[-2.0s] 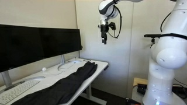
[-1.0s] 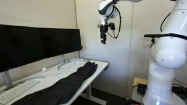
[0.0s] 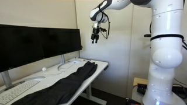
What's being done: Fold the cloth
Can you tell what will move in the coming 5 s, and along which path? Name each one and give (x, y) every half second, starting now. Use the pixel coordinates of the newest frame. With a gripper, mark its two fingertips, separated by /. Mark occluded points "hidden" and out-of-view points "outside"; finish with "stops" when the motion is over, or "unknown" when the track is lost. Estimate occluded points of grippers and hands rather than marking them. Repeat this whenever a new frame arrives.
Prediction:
gripper: (96, 43)/(93, 44) (92, 45)/(89, 46) (93, 47)/(90, 47) (93, 47)/(89, 48) (93, 48)/(89, 49) (95, 52)/(92, 53) (98, 56)/(95, 56) (99, 60)/(96, 60) (99, 62)/(96, 63) (98, 63)/(94, 64) (98, 64)/(95, 64)

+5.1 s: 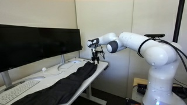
gripper: (98, 64)/(95, 64) (96, 65)/(91, 65) (95, 65)/(90, 65) (94, 66)/(90, 66) (93, 66)/(91, 66) (91, 66)/(91, 66) (88, 63)/(87, 63) (83, 60)/(82, 60) (79, 58)/(78, 58) (76, 58)/(75, 58) (74, 58)/(74, 58)

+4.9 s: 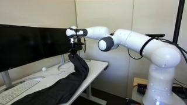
black cloth: (60, 86) (60, 86) (59, 85) (58, 84) (56, 84) (54, 84) (52, 83) (51, 83) (46, 84) (42, 85) (39, 85)
gripper: (74, 58)/(73, 58) (74, 58)/(73, 58) (69, 55)/(69, 55) (60, 57)/(60, 57) (50, 59)/(50, 60) (41, 61)/(41, 61) (35, 62)/(34, 62) (33, 62)/(32, 62) (28, 65)/(27, 66) (13, 70)/(12, 71) (5, 71)/(4, 72)

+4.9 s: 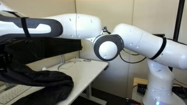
black cloth: (39, 85) (37, 88) (36, 90) (36, 91) (39, 93) (43, 94) (44, 94) stops
gripper: (7, 71)/(5, 72) outside outside (0, 82)/outside (1, 95)/outside outside outside outside outside outside outside

